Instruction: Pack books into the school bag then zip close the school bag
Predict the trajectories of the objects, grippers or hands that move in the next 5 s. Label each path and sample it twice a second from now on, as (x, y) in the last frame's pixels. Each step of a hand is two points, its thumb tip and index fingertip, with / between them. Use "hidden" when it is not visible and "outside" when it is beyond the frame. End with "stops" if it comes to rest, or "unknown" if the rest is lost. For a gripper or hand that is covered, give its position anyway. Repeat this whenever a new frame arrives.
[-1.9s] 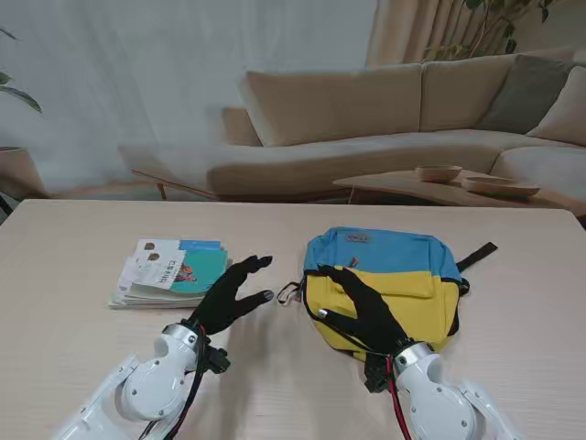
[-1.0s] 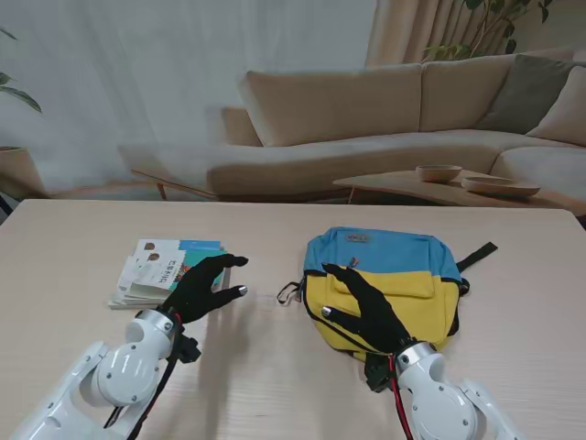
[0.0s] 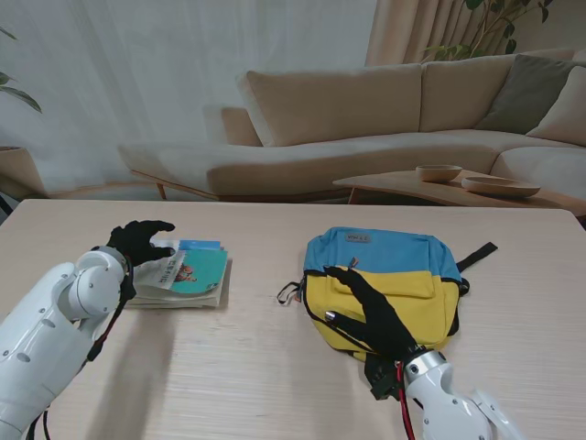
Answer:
left robot hand: (173, 251)/(173, 227) (163, 274)/(169, 244) (160, 282)/(171, 248) (159, 282)/(168, 255) (160, 281)/(173, 248) (162, 280)/(175, 244) (163, 278)/(177, 244) (164, 277)/(177, 245) (163, 276)/(179, 244) (161, 275)/(169, 243) (157, 276)/(164, 247)
right robot hand: (327, 315)/(326, 269) (331, 312)/(329, 266) (334, 310)/(332, 264) (335, 309)/(333, 263) (335, 309)/(333, 263) (336, 308)/(335, 262) (339, 306)/(337, 261) stops

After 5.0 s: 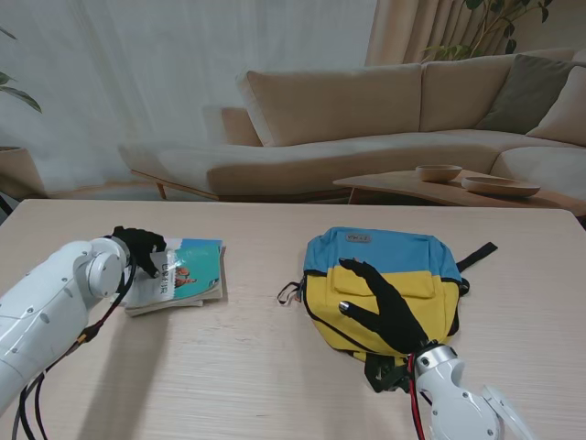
teal and white book: (170, 275) (169, 277) (169, 286) (172, 293) (191, 290) (228, 290) (256, 298) (271, 305) (279, 307) (292, 295) (296, 285)
left robot hand: (157, 276)/(164, 247) (156, 276)/(164, 247) (149, 277)/(158, 250) (152, 282)/(162, 259) (170, 279)/(181, 256) (204, 278)/(213, 254) (231, 285)/(241, 261) (247, 290)/(258, 266) (253, 284)/(266, 261) (237, 276)/(248, 239) (247, 271)/(250, 244)
right robot hand: (341, 305)/(340, 260) (341, 305)/(340, 260) (339, 306)/(338, 262) (338, 304)/(338, 260) (336, 303)/(334, 258) (320, 308)/(318, 262) (298, 320)/(301, 271) (296, 314)/(307, 281) (302, 308)/(315, 280) (315, 296)/(327, 271) (320, 287)/(335, 265)

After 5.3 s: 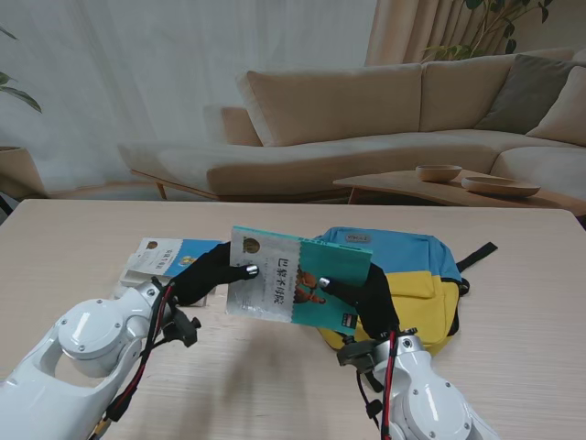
teal and white book: (298, 280) (291, 286) (290, 286) (290, 285) (287, 280) (271, 267) (252, 267) (246, 276) (247, 279) (248, 288) (248, 300)
blue and yellow school bag: (383, 293) (383, 293) (383, 293) (383, 293) (383, 293) (383, 293) (383, 293) (383, 293) (383, 294) (374, 296) (363, 299)
left robot hand: (256, 269)/(254, 250) (260, 278)/(255, 256) (263, 287)/(255, 261) (263, 290)/(254, 263) (262, 289)/(251, 261) (246, 274)/(233, 248) (228, 277)/(215, 250) (223, 286)/(210, 259) (224, 289)/(210, 261) (226, 296)/(214, 268) (229, 305)/(218, 277)
right robot hand: (321, 282)/(338, 261) (318, 285)/(335, 263) (315, 287)/(332, 265) (315, 284)/(331, 263) (317, 281)/(331, 258) (325, 276)/(330, 242) (335, 298)/(330, 264) (347, 324)/(339, 294) (357, 329)/(352, 306) (346, 299)/(343, 280) (329, 262)/(329, 245)

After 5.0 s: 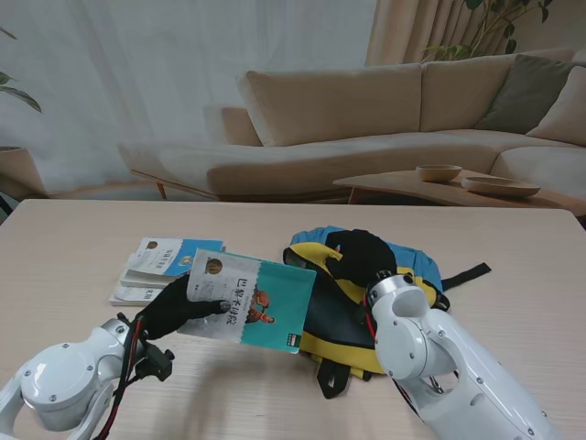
teal and white book: (248, 300) (256, 302) (265, 305) (274, 307) (286, 305) (299, 303) (309, 300) (313, 297) (313, 299) (314, 299) (318, 295)
blue and yellow school bag: (363, 299) (353, 301) (343, 302) (333, 304) stops
left robot hand: (229, 305)/(218, 277) (238, 305)/(228, 278) (248, 305)/(239, 279) (258, 304)/(250, 280) (271, 301)/(264, 276) (284, 297)/(278, 272) (295, 293)/(289, 268) (299, 290)/(294, 264) (298, 292)/(292, 263) (298, 293)/(291, 262) (301, 288)/(295, 262)
right robot hand: (329, 262)/(329, 245) (317, 261)/(319, 244) (305, 259)/(309, 244) (293, 258)/(299, 244) (290, 259)/(296, 245) (287, 260)/(294, 247) stops

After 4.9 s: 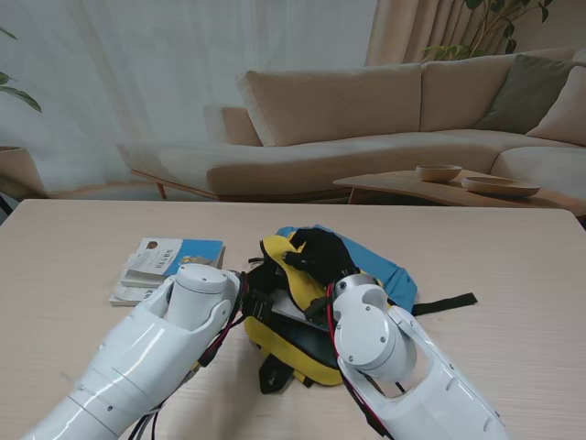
left robot hand: (301, 288)/(295, 262) (300, 287)/(297, 263) (299, 287)/(298, 264) (297, 290)/(295, 266) (297, 290)/(296, 266) (295, 287)/(296, 266) (278, 287)/(289, 269) (265, 281)/(270, 264) (234, 277)/(227, 251) (220, 284)/(221, 253) (201, 289)/(206, 256)
right robot hand: (285, 257)/(293, 244) (284, 258)/(292, 245) (284, 258)/(292, 245) (286, 256)/(294, 244) (285, 255)/(294, 243) (286, 254)/(295, 242) (287, 253)/(296, 240) (288, 256)/(296, 243) (280, 275)/(287, 261) (276, 299)/(279, 283) (268, 307)/(275, 280)

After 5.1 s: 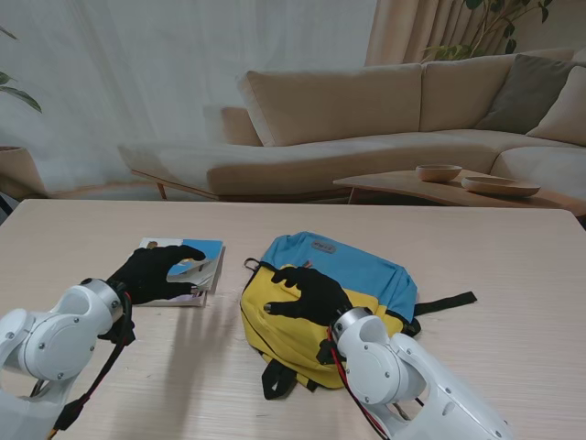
left robot hand: (197, 290)/(203, 257) (168, 277)/(179, 247) (156, 268)/(164, 245) (150, 267)/(160, 242) (153, 266)/(166, 236) (159, 261)/(170, 234) (163, 263)/(175, 236) (158, 266)/(170, 236) (153, 256)/(160, 231) (154, 250)/(160, 228) (153, 248)/(161, 234)
right robot hand: (266, 308)/(274, 280) (287, 314)/(290, 280) (296, 311)/(298, 276) (303, 308)/(303, 272) (306, 304)/(306, 270) (309, 300)/(309, 267) (311, 297)/(311, 264) stops

